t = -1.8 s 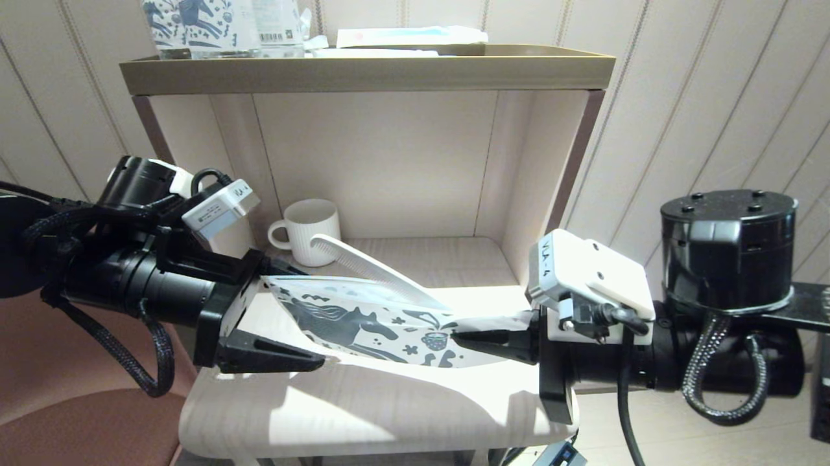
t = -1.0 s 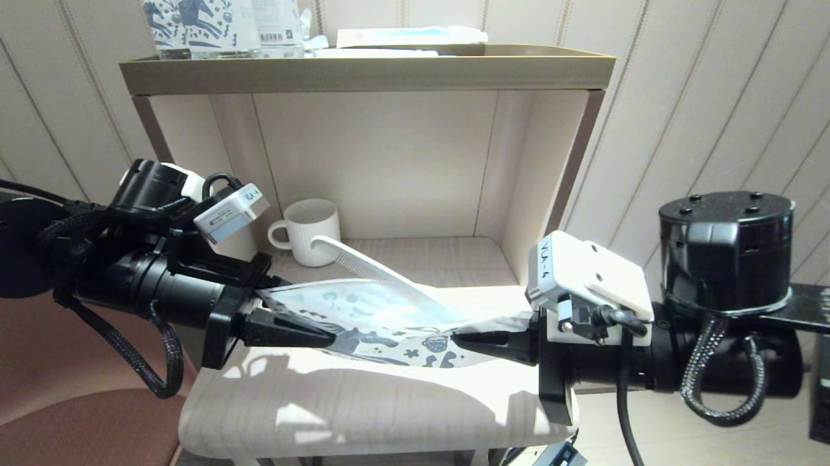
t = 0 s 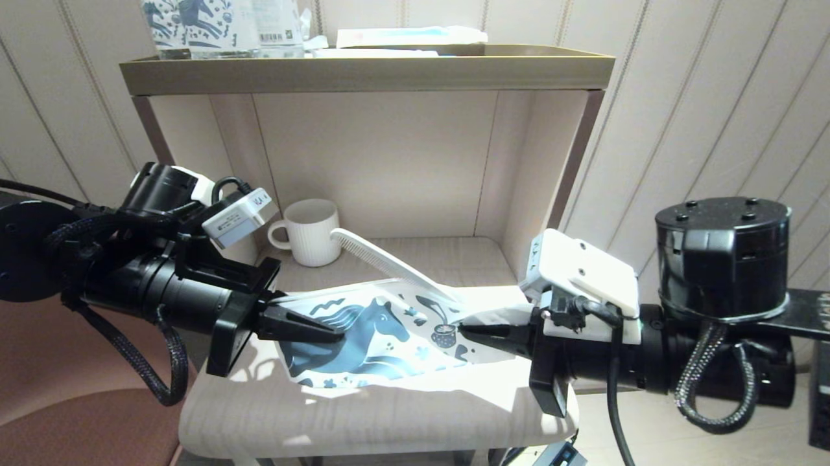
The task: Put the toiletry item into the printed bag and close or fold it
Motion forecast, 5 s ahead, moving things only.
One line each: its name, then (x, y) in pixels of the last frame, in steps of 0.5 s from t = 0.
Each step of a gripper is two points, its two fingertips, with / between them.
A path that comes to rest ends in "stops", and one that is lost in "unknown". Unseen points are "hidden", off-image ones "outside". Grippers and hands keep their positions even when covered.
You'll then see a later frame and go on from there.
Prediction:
white comb: (415, 281) (415, 295) (416, 309) (416, 318) (416, 321) (416, 324) (409, 314) (401, 304) (401, 306) stops
robot's right gripper: (461, 330)/(462, 327) (461, 344)/(462, 341) (456, 361)/(464, 333) (460, 351)/(461, 348) (458, 352)/(460, 345) (450, 379)/(468, 319) (457, 370)/(484, 286) (458, 357)/(490, 269) (446, 362)/(477, 277) (456, 328)/(465, 304) (461, 321)/(462, 318)

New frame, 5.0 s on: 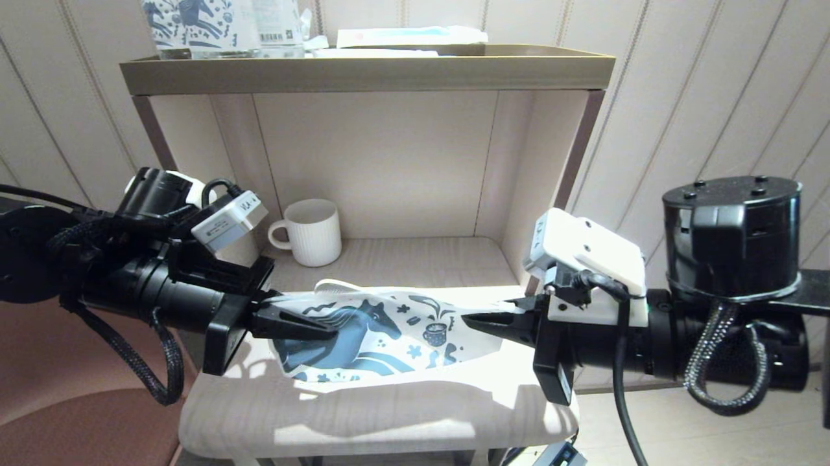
white pouch with blue horse print: (386, 334) (329, 279) (363, 295) (376, 313) (377, 319) (377, 321) (385, 331) (401, 358) stops
white comb: (405, 311) (332, 265) hidden hidden hidden hidden hidden hidden hidden hidden hidden
robot's left gripper: (338, 329)/(338, 331) (293, 266)/(292, 267) (307, 285)/(307, 287) (318, 301)/(318, 302) (326, 310)/(326, 312) (326, 311)/(326, 313) (328, 318)/(328, 319) (344, 347)/(343, 349) stops
robot's right gripper: (461, 321)/(462, 318) (468, 321)/(469, 318) (465, 325)/(466, 322) (464, 321)/(465, 318) (476, 335)/(478, 329) (474, 363)/(491, 302) (489, 376)/(511, 291) (456, 372)/(482, 286) (460, 397)/(483, 307) (469, 410)/(490, 318) (475, 405)/(493, 315)

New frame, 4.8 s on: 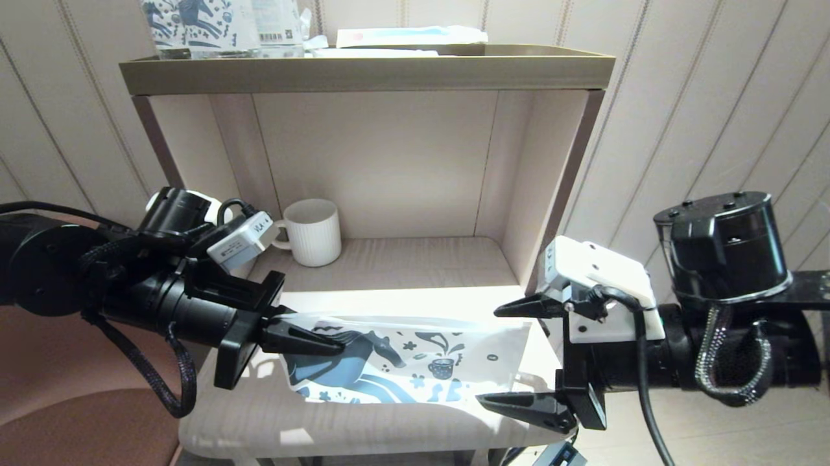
robot's left gripper: (345, 344)/(344, 346) (345, 345)/(344, 347) (345, 345)/(344, 347) (345, 346)/(344, 348) (344, 347)/(344, 349) (344, 348)/(344, 350) (344, 348)/(344, 350) (345, 349)/(344, 351) (347, 338)/(342, 363) (349, 318)/(337, 378) (334, 288)/(325, 366)
robot's right gripper: (476, 405)/(495, 315) (469, 404)/(488, 316) (458, 416)/(472, 328) (459, 418)/(473, 331) (459, 418)/(473, 330) (462, 387)/(469, 347) (466, 371)/(466, 368) (465, 371)/(466, 368) (465, 370)/(466, 367) (467, 372)/(468, 369) (480, 374)/(480, 370)

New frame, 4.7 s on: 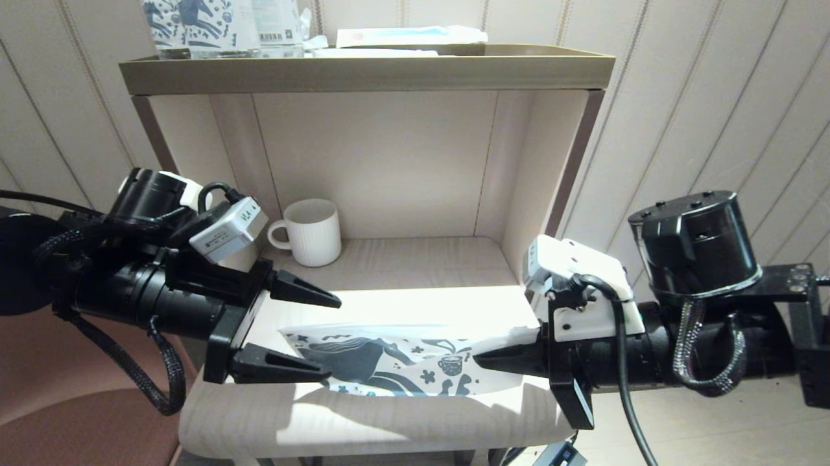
white pouch with blue horse print: (405, 360) (420, 374) (397, 395) (371, 417) (349, 428) (324, 423) (305, 414) (295, 416) (288, 418) (281, 419) (278, 419)
robot's left gripper: (342, 303)/(332, 373) (326, 280)/(324, 338) (328, 305)/(328, 307) (343, 315)/(343, 317) (347, 325)/(347, 327) (363, 364)/(363, 367) (366, 363)/(365, 373) (366, 334)/(363, 414) (368, 327)/(364, 434) (377, 319)/(378, 424) (382, 302)/(393, 398)
robot's right gripper: (474, 364)/(475, 361) (485, 376)/(486, 372) (470, 387)/(471, 383) (448, 399)/(449, 395) (415, 411)/(416, 407) (402, 413)/(403, 409) (382, 405)/(383, 401) (373, 404)/(375, 400) (370, 405)/(372, 401) (357, 410)/(358, 406) (354, 407)/(355, 403)

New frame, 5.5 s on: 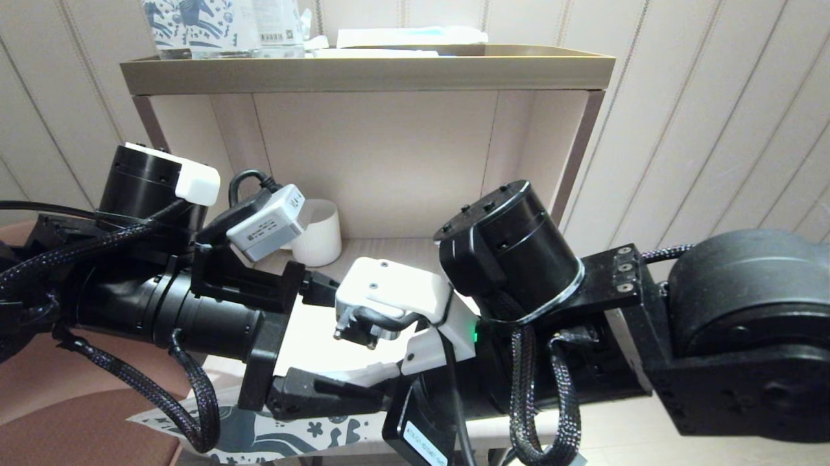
white pouch with blue horse print: (276, 418) (290, 419) (305, 420) (319, 420) (339, 409) (340, 404) (342, 395) (337, 388) (323, 390) (310, 392) (307, 392)
robot's left gripper: (382, 307)/(392, 402) (385, 334)/(387, 362) (385, 350)/(385, 354) (383, 352)/(383, 354) (382, 354)/(382, 356) (383, 353)/(383, 356) (380, 334)/(380, 336) (370, 309)/(371, 311) (369, 290)/(369, 292) (360, 280)/(364, 296) (358, 270)/(375, 329)
robot's right gripper: (354, 405)/(355, 401) (352, 404)/(354, 400) (352, 402)/(353, 398) (387, 380)/(388, 376) (407, 371)/(409, 367) (409, 370)/(411, 366) (411, 372)/(413, 368) (411, 373)/(413, 369) (406, 378)/(407, 374) (372, 383)/(373, 379) (369, 382)/(371, 378)

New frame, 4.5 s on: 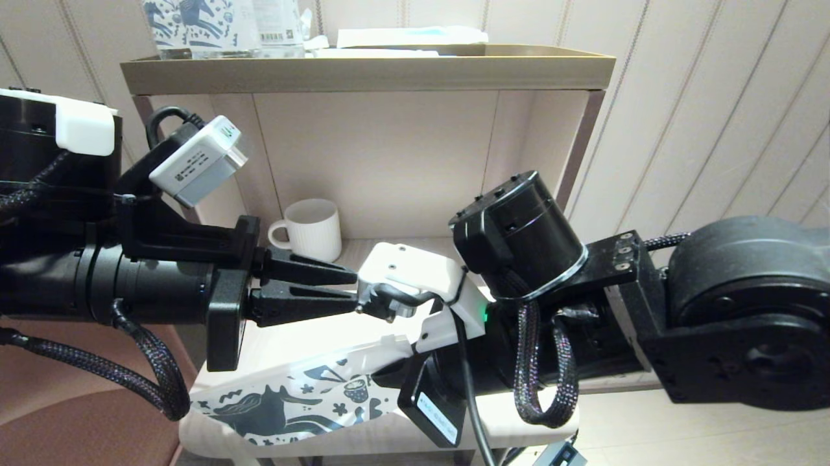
white pouch with blue horse print: (309, 392) (306, 393) (284, 401) (268, 413) (266, 412) (277, 396) (294, 382) (310, 370) (377, 341) (392, 326) (392, 323)
robot's left gripper: (359, 278)/(364, 298) (359, 271)/(375, 331) (369, 285)/(387, 364) (370, 286)/(389, 373) (375, 297)/(392, 383) (384, 336)/(384, 339) (390, 345)/(391, 347) (375, 319)/(375, 321) (364, 297)/(365, 298) stops
robot's right gripper: (371, 383)/(373, 380) (369, 381)/(371, 378) (361, 391)/(362, 388) (347, 407)/(348, 403) (347, 404)/(348, 400) (344, 402)/(346, 398) (344, 400)/(346, 397) (373, 389)/(374, 385) (423, 353)/(425, 350) (440, 309)/(441, 306) (431, 323)/(432, 320)

